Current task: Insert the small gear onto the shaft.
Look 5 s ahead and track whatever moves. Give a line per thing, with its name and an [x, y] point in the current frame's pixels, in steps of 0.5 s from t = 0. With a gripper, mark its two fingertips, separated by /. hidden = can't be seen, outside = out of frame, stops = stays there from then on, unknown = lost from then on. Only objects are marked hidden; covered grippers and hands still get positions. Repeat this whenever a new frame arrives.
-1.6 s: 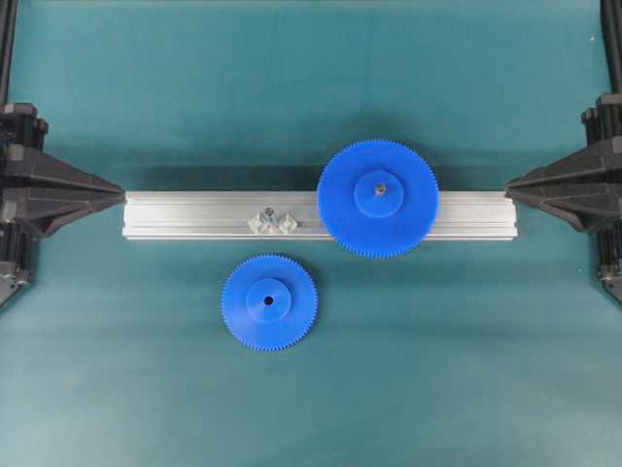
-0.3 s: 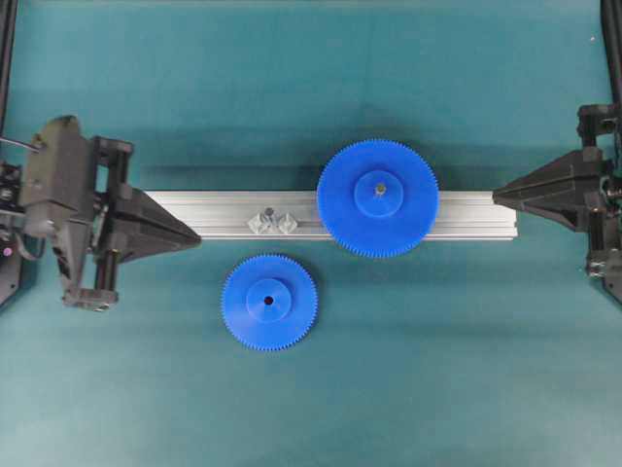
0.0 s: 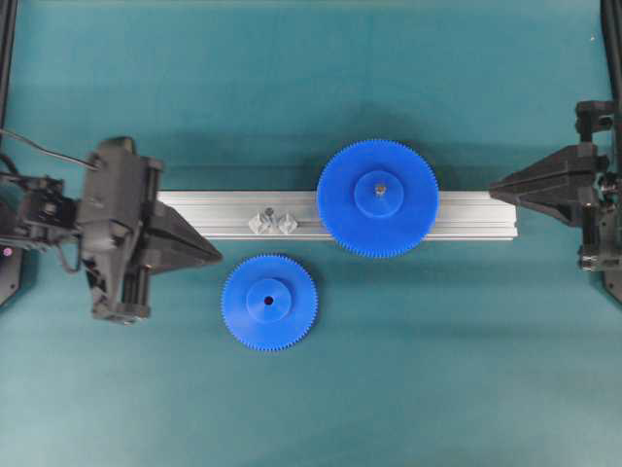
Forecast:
robot's left gripper: [219, 256]/[218, 261] [240, 267]/[239, 272] [262, 288]/[262, 292] [276, 298]/[275, 302] [280, 300]/[280, 304] [274, 299]/[274, 303] [276, 299]/[276, 303] [277, 298]/[276, 307] [287, 272]/[279, 336] stops
robot's right gripper: [498, 184]/[498, 182] [495, 193]/[495, 192] stops

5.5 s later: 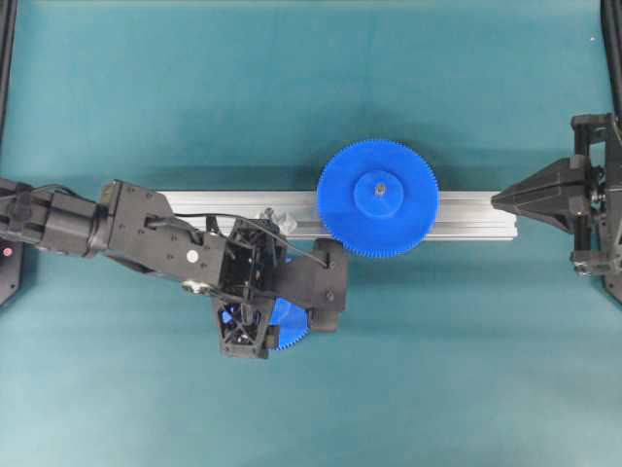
small blue gear: [269, 303] [269, 303] [269, 303] [269, 303] [269, 303] [270, 302] [273, 300] [275, 292] [277, 279] [277, 257] [272, 228]
robot's left gripper: [283, 272]/[276, 334] [279, 268]/[272, 329] [280, 269]/[274, 330] [280, 270]/[275, 331] [278, 271]/[273, 329] [274, 278]/[269, 324] [281, 276]/[276, 323] [291, 271]/[287, 320] [287, 253]/[284, 304] [284, 222]/[281, 274] [280, 193]/[278, 244]

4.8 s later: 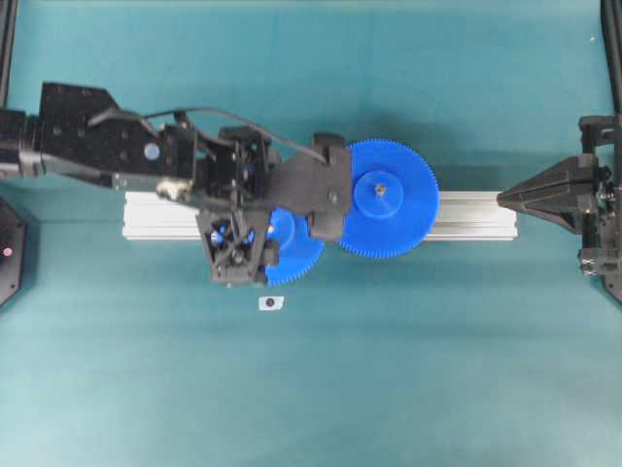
small blue gear: [274, 234] [270, 219] [272, 217] [271, 218] [274, 214] stops
robot's left gripper: [281, 204]/[278, 256] [276, 190]/[275, 240] [281, 186]/[280, 237] [281, 190]/[280, 239] [282, 187]/[282, 235] [278, 181]/[279, 228] [271, 180]/[271, 228] [274, 180]/[273, 228] [281, 179]/[279, 226] stops

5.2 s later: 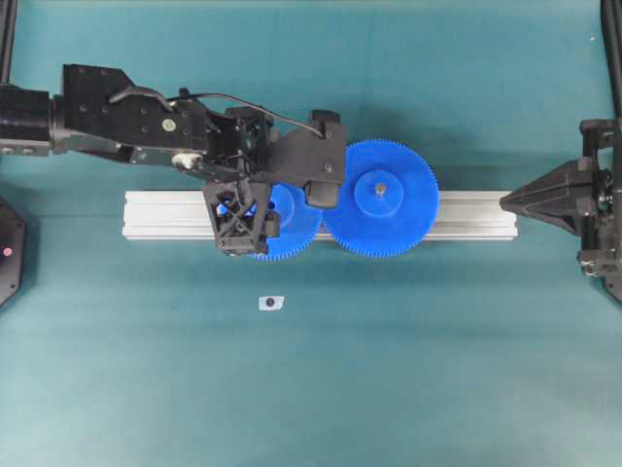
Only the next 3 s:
robot's left gripper: [281, 176]/[279, 225] [280, 170]/[280, 226] [283, 183]/[281, 238] [284, 182]/[283, 238] [284, 182]/[283, 237] [282, 182]/[281, 237] [282, 170]/[280, 228]

